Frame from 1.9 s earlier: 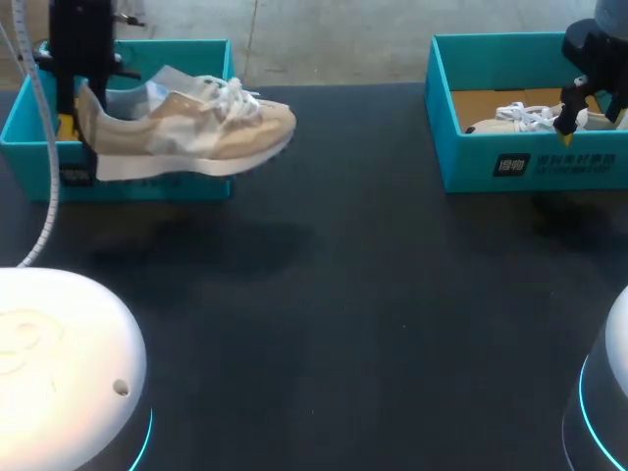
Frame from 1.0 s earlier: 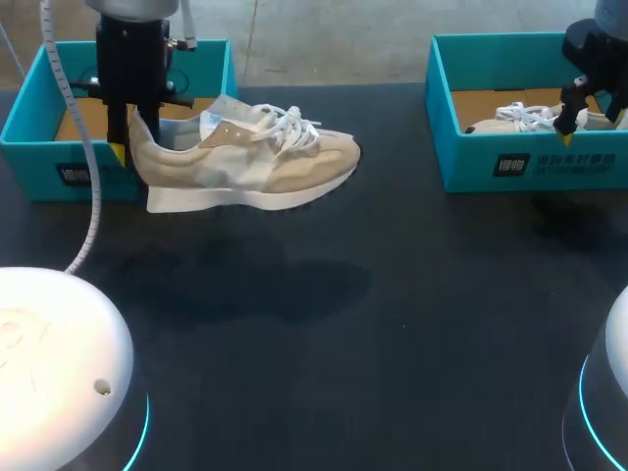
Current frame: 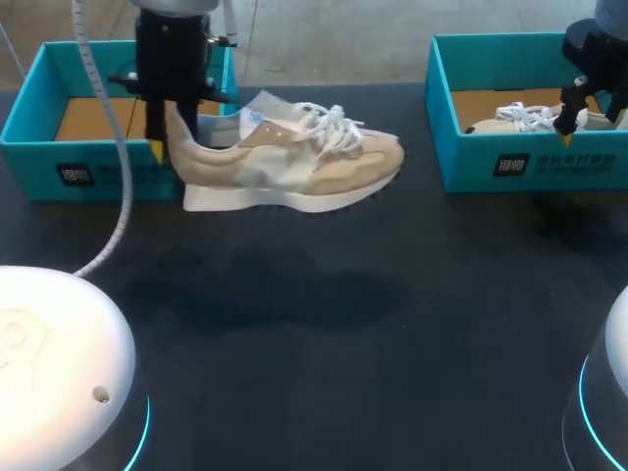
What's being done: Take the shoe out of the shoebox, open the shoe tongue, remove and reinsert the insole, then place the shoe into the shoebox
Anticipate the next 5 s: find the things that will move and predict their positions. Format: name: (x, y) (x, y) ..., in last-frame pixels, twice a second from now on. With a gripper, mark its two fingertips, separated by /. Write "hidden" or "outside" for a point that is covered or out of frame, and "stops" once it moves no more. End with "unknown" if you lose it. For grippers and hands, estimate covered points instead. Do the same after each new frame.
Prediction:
beige sneaker with white laces: (280, 158) (316, 162) (338, 176) (340, 198) (344, 200) (344, 215) (342, 243) (340, 271) (339, 278) (338, 277) (343, 283)
robot's left gripper: (165, 158)/(177, 160) (211, 161)/(222, 163) (219, 168)/(231, 170) (231, 196)/(241, 198) (237, 195)/(247, 197) (241, 216)/(251, 218) (238, 252)/(248, 253) (245, 272)/(254, 273) (247, 278)/(256, 279) (246, 275)/(256, 276) (229, 274)/(274, 280)

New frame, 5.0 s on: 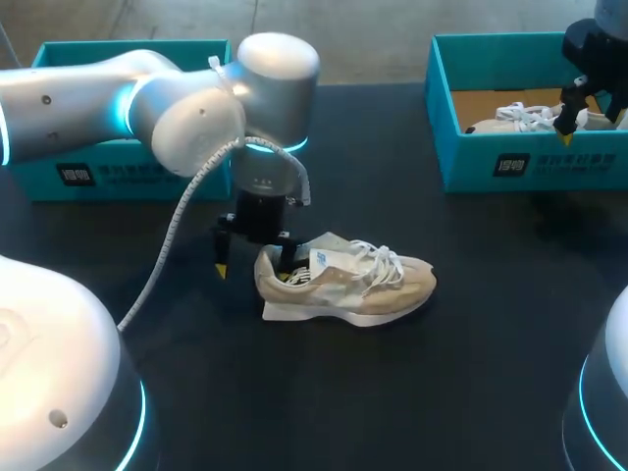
robot's left gripper: (229, 274)/(274, 280) (231, 273)/(281, 279) (233, 261)/(285, 264) (219, 240)/(271, 243) (192, 221)/(232, 243) (183, 217)/(215, 251) (185, 214)/(215, 250) (180, 221)/(205, 256) (181, 222)/(206, 256) (181, 222)/(203, 260) (183, 226)/(192, 266)

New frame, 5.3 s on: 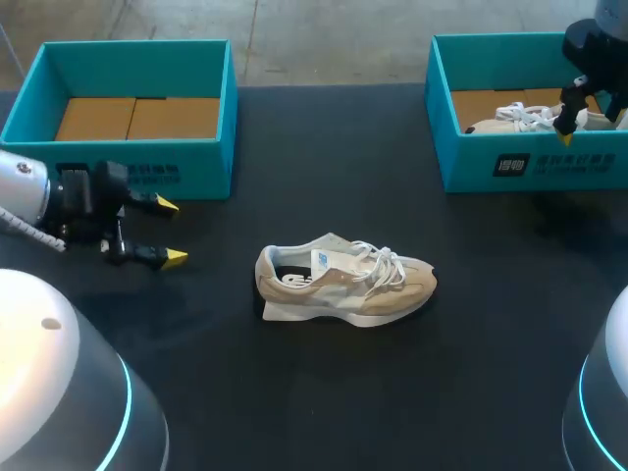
robot's left gripper: (175, 215)/(184, 256) (173, 220)/(183, 261) (185, 225)/(188, 268) (186, 237)/(183, 282) (204, 250)/(195, 300) (236, 269)/(229, 316) (257, 270)/(253, 314) (266, 262)/(263, 305) (269, 262)/(267, 306) (282, 262)/(281, 306) (287, 266)/(287, 310)

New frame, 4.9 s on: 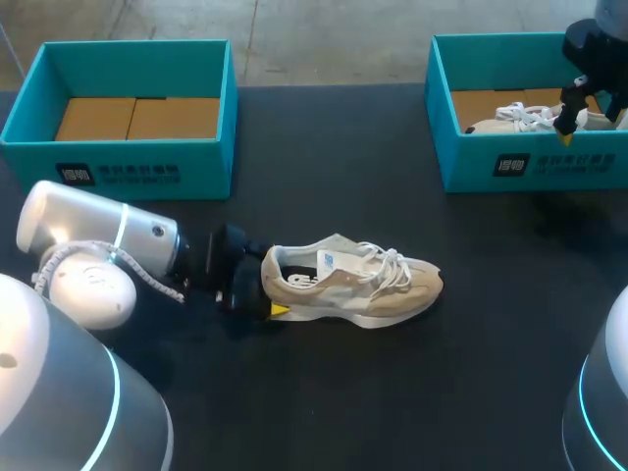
beige sneaker with white laces: (350, 284) (347, 283) (343, 283) (338, 284) stops
robot's left gripper: (287, 265)/(287, 308) (289, 269)/(288, 309) (279, 271)/(279, 310) stops
robot's right gripper: (566, 141)/(608, 122) (566, 141)/(608, 122) (566, 141)/(608, 122) (566, 141)/(608, 122) (566, 141)/(608, 122) (530, 148)/(582, 138) (469, 166)/(522, 162) (412, 196)/(465, 193) (359, 221)/(413, 218) (349, 222)/(403, 217) (333, 230)/(387, 225)

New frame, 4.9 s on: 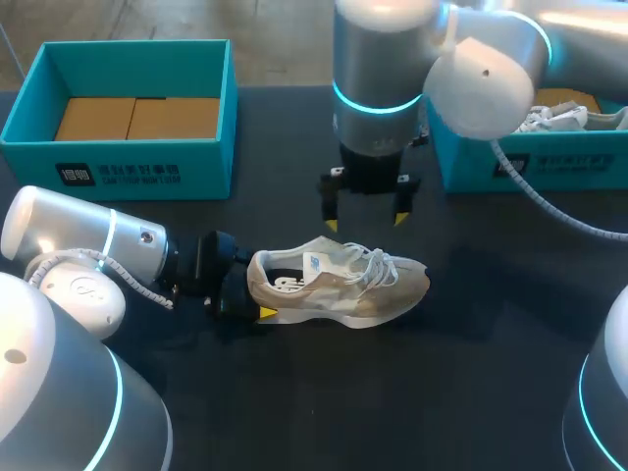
robot's right gripper: (339, 226)/(392, 220) (312, 244)/(367, 240) (290, 265)/(342, 257) (290, 273)/(341, 264) (300, 280)/(350, 272) (318, 283)/(368, 275) (337, 273)/(375, 265) (372, 262)/(380, 261) (393, 261)/(402, 259) (401, 271)/(427, 265) (403, 277)/(454, 265)

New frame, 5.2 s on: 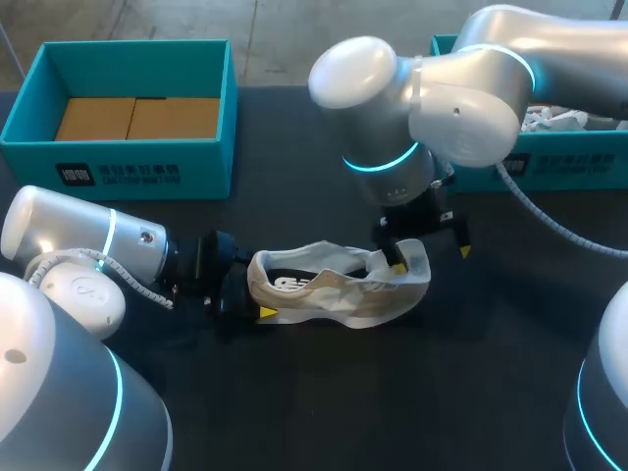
robot's right gripper: (409, 268)/(460, 255) (419, 250)/(469, 232) (418, 257)/(468, 237) (418, 250)/(462, 222) (404, 231)/(431, 190) (393, 214)/(395, 190) (364, 198)/(364, 198) (319, 221)/(319, 221) (311, 238)/(311, 238) (315, 243)/(315, 243) (308, 263)/(308, 263)

